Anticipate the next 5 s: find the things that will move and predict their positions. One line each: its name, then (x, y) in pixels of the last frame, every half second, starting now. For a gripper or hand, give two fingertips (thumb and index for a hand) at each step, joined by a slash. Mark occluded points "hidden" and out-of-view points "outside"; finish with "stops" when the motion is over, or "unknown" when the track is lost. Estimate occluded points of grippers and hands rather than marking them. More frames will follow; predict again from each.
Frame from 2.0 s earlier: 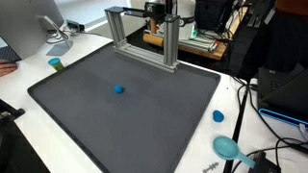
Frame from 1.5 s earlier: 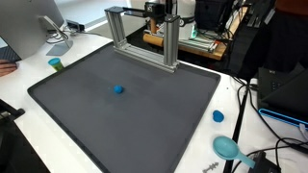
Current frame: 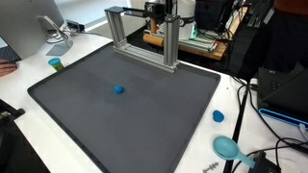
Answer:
gripper: outside outside outside outside/(158, 2) (143, 1)/(157, 4) (143, 3)/(158, 4) (145, 7)/(159, 9) (145, 7)/(160, 9) (145, 7)/(160, 9) (147, 9)/(160, 11) (148, 8)/(161, 11)

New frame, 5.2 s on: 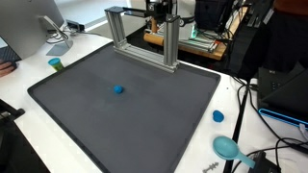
wooden roller with black grip block: (155, 24) (155, 24) (154, 24) (154, 24) (147, 24) (88, 25) (114, 25) (132, 26) (123, 32) (116, 48) (113, 60)
blue play dough lump: (118, 89) (118, 89) (118, 89) (118, 89) (111, 90) (54, 91) (88, 90) (118, 89) stops
human hand: (13, 68)/(11, 63) (13, 68)/(11, 63) (13, 68)/(11, 63) (13, 68)/(11, 63) (35, 68)/(32, 64) (194, 69)/(191, 64) (98, 69)/(96, 64) (13, 68)/(11, 63) stops
gripper: (148, 8)/(162, 11) (149, 9)/(157, 11) (149, 9)/(160, 11) (149, 9)/(158, 10) (149, 9)/(160, 10) (148, 9)/(157, 9) (141, 8)/(149, 9) (122, 4)/(129, 7) (119, 13)/(126, 16) (108, 31)/(113, 33) (106, 42)/(112, 46)

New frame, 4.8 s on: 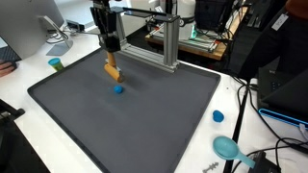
wooden roller with black grip block: (112, 58) (113, 63) (113, 66) (116, 70) (115, 69) (112, 67) (113, 69) (113, 69) (112, 69) (114, 71) (112, 72)
gripper: (105, 40)/(110, 43) (106, 47)/(112, 50) (106, 50)/(112, 53) (110, 55)/(116, 59) (108, 53)/(115, 56) (105, 50)/(111, 54) (106, 54)/(112, 57) (106, 54)/(112, 58) (105, 53)/(111, 56) (107, 56)/(113, 60) (106, 57)/(111, 61)

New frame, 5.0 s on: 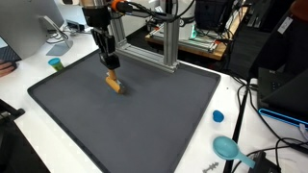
wooden roller with black grip block: (112, 72) (110, 77) (112, 77) (113, 76) (114, 76) (115, 75) (115, 75) (117, 74) (118, 73) (121, 73) (115, 75)
gripper: (106, 57)/(111, 61) (105, 62)/(110, 66) (106, 61)/(111, 65) (108, 61)/(113, 65) (109, 60)/(114, 64) (108, 60)/(113, 64) (109, 60)/(114, 64) (110, 60)/(116, 63) (111, 59)/(117, 63) (113, 59)/(119, 62) (108, 61)/(114, 65)

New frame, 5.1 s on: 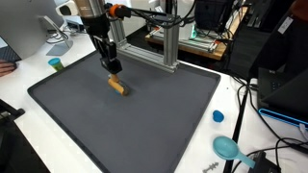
wooden roller with black grip block: (114, 76) (114, 77) (116, 75) (116, 75) (115, 77) (112, 82) (115, 78) (119, 74) (118, 74) (116, 74) (116, 75)
gripper: (107, 62)/(113, 66) (108, 62)/(113, 66) (109, 61)/(115, 65) (110, 61)/(116, 65) (108, 63)/(114, 66) (106, 68)/(112, 71) (108, 63)/(114, 66) (112, 61)/(119, 64) (111, 60)/(118, 64) (108, 59)/(115, 62) (109, 61)/(115, 64)

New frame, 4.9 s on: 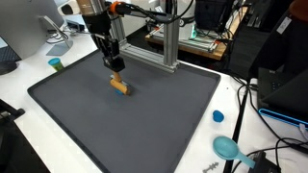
wooden roller with black grip block: (116, 75) (114, 74) (112, 75) (111, 75) (112, 75) (117, 73) (121, 72) (118, 61) (119, 57) (114, 57) (108, 58)
gripper: (109, 60)/(116, 64) (107, 59)/(113, 64) (97, 57)/(102, 62) (98, 55)/(104, 59) (105, 62)/(112, 66) (112, 59)/(119, 63) (114, 60)/(120, 64) (109, 47)/(118, 49) (107, 42)/(119, 41) (104, 45)/(116, 45) (96, 44)/(109, 42)

